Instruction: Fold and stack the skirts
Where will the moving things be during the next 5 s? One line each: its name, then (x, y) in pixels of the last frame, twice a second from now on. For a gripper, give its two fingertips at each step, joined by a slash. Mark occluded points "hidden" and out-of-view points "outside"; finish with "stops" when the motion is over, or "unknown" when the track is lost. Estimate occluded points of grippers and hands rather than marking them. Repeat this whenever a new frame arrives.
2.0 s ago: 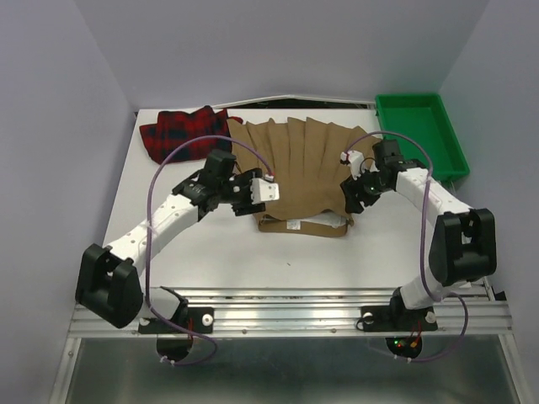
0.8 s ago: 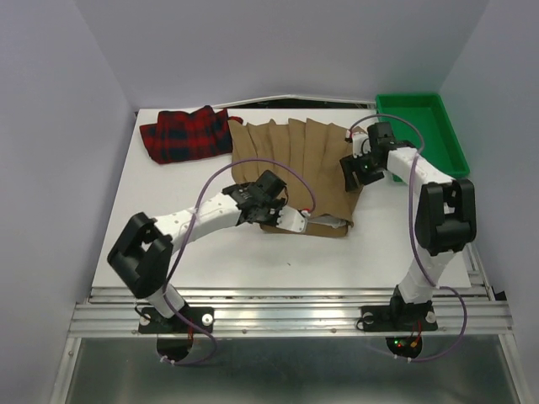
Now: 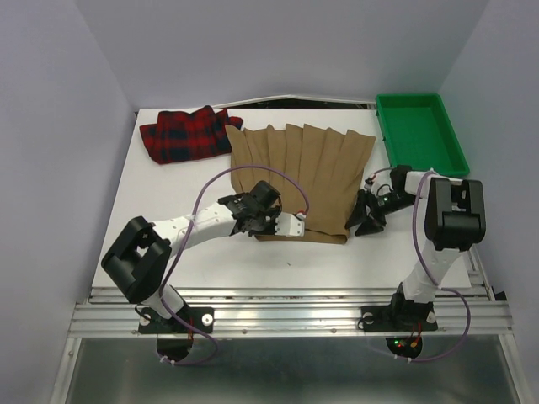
brown pleated skirt: (301, 179) (301, 179) (294, 188) (291, 191) (291, 194) (289, 205) (276, 218) (268, 226) (268, 226) (277, 225) (284, 226)
robot's left gripper: (266, 226)/(266, 226) (263, 224)/(263, 224) (249, 247)/(249, 247) (242, 243)/(239, 256) (241, 213)/(244, 229) (252, 214)/(257, 221) (234, 187)/(245, 196) (221, 168)/(235, 179) (209, 192)/(222, 202) (241, 181)/(241, 182) (261, 178)/(268, 191)
robot's right gripper: (346, 228)/(356, 234) (348, 233)/(348, 233) (350, 233)/(357, 236) (354, 160)/(364, 160) (333, 176)/(338, 176) (337, 213)/(340, 211) (316, 212)/(321, 208) (325, 217)/(332, 213) (325, 209)/(332, 205) (332, 234)/(334, 232) (332, 184)/(341, 175)

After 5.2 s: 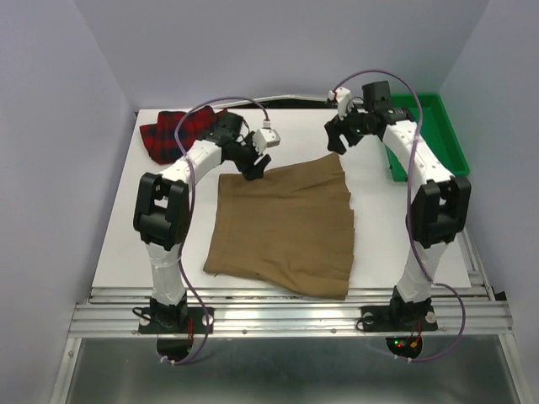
brown pleated skirt: (286, 226) (286, 226) (286, 224) (286, 216) (287, 196) (280, 205) (279, 203) (278, 204) (279, 212) (278, 198) (279, 189)
robot's left gripper: (255, 162)/(263, 176) (247, 153)/(254, 167) (238, 167)/(242, 180) (237, 172)/(237, 172) (232, 139)/(232, 139) (221, 195)/(221, 195) (223, 201)/(223, 201) (217, 164)/(217, 164) (225, 235)/(225, 235) (229, 234)/(229, 234) (240, 222)/(240, 222)
robot's right gripper: (327, 149)/(341, 134) (320, 161)/(328, 145) (324, 165)/(325, 164) (328, 144)/(328, 144) (335, 118)/(335, 118) (328, 192)/(328, 192) (327, 199)/(327, 199) (328, 166)/(328, 166) (331, 221)/(331, 221) (331, 210)/(331, 210) (332, 155)/(350, 141)

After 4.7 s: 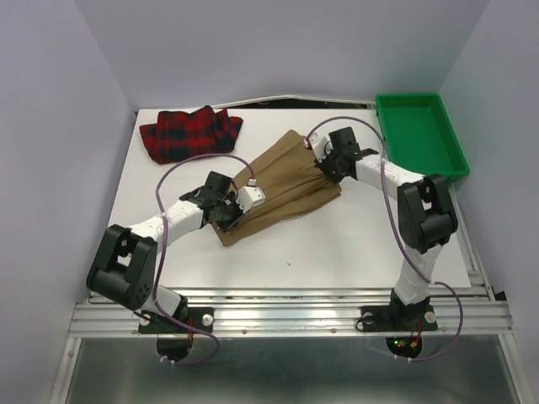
robot's left gripper: (236, 223)/(236, 223) (248, 227)/(248, 227) (260, 228)/(260, 228) (272, 234)/(272, 234) (277, 233)/(277, 233) (281, 231)/(281, 231) (282, 232)/(282, 232) (290, 234)/(290, 234) (293, 232)/(302, 239) (265, 201)/(277, 213) (274, 244)/(274, 244)
robot's right gripper: (331, 176)/(331, 175) (347, 158)/(365, 153) (321, 217)/(331, 224) (312, 198)/(314, 201) (308, 178)/(314, 182) (303, 213)/(309, 218) (293, 223)/(293, 223) (293, 223)/(293, 223) (297, 223)/(297, 224) (306, 207)/(317, 209) (286, 172)/(294, 175)

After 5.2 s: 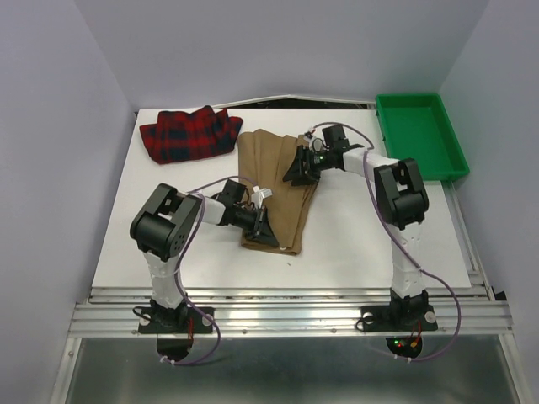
brown pleated skirt: (277, 187) (278, 186) (278, 186) (279, 187) (278, 191) (280, 205) (284, 218) (288, 226) (286, 232) (286, 228) (286, 227)
robot's left gripper: (278, 245)/(278, 245) (285, 217)/(294, 226) (265, 235)/(268, 256) (269, 237)/(269, 255) (270, 245)/(270, 245) (280, 261)/(280, 261) (287, 274)/(287, 274) (297, 240)/(297, 240) (285, 212)/(285, 212) (285, 199)/(285, 199) (278, 200)/(278, 200)
robot's right gripper: (283, 179)/(290, 184) (283, 179)/(290, 182) (280, 185)/(287, 186) (277, 224)/(283, 226) (278, 226)/(282, 228) (275, 195)/(285, 195) (273, 168)/(284, 166) (275, 195)/(278, 195) (277, 213)/(278, 213) stops

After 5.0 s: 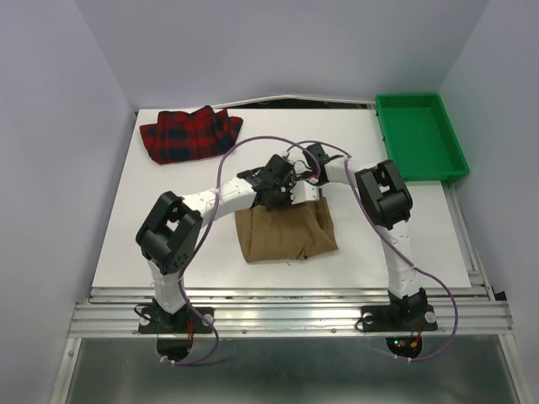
brown pleated skirt: (286, 227) (286, 221) (286, 224) (286, 224) (283, 213) (280, 199) (277, 185) (279, 183) (278, 183) (278, 182) (275, 178)
robot's left gripper: (278, 200)/(278, 200) (275, 193)/(276, 196) (276, 193)/(278, 204) (283, 161)/(289, 188) (273, 186)/(287, 207) (260, 224)/(269, 225) (251, 184)/(266, 184) (234, 185)/(254, 181) (228, 205)/(248, 196) (237, 197)/(253, 188) (246, 194)/(247, 193)
robot's right gripper: (275, 212)/(276, 213) (274, 203)/(278, 204) (282, 175)/(293, 177) (320, 146)/(335, 153) (295, 181)/(302, 183) (294, 222)/(302, 224) (282, 185)/(294, 186) (300, 178)/(320, 185) (308, 188)/(328, 198) (302, 178)/(320, 188) (301, 178)/(310, 182)

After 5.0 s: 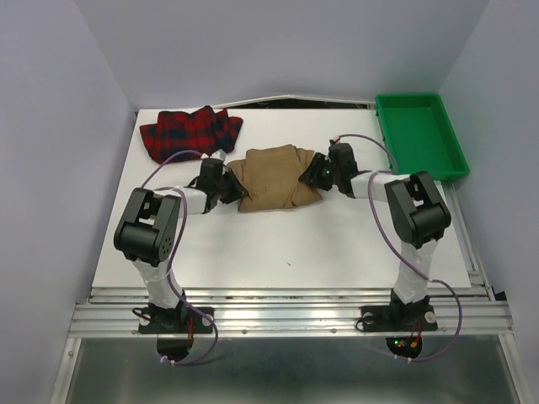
brown pleated skirt: (275, 178) (274, 168) (270, 160) (264, 138) (240, 115) (214, 116) (190, 125) (192, 128) stops
robot's left gripper: (246, 194)/(247, 193) (244, 182)/(245, 182) (239, 165)/(240, 165) (237, 150)/(237, 150) (218, 128)/(218, 128) (175, 116)/(176, 116) (159, 136)/(159, 136) (158, 131)/(159, 131) (149, 139)/(165, 134) (127, 126)/(155, 121) (155, 128)/(186, 134)
robot's right gripper: (301, 178)/(309, 182) (296, 168)/(297, 167) (296, 162)/(298, 162) (291, 132)/(293, 131) (274, 113)/(275, 112) (237, 106)/(239, 105) (221, 130)/(223, 129) (221, 130)/(242, 121) (245, 114)/(268, 106) (273, 98)/(298, 91) (330, 164)/(354, 162)

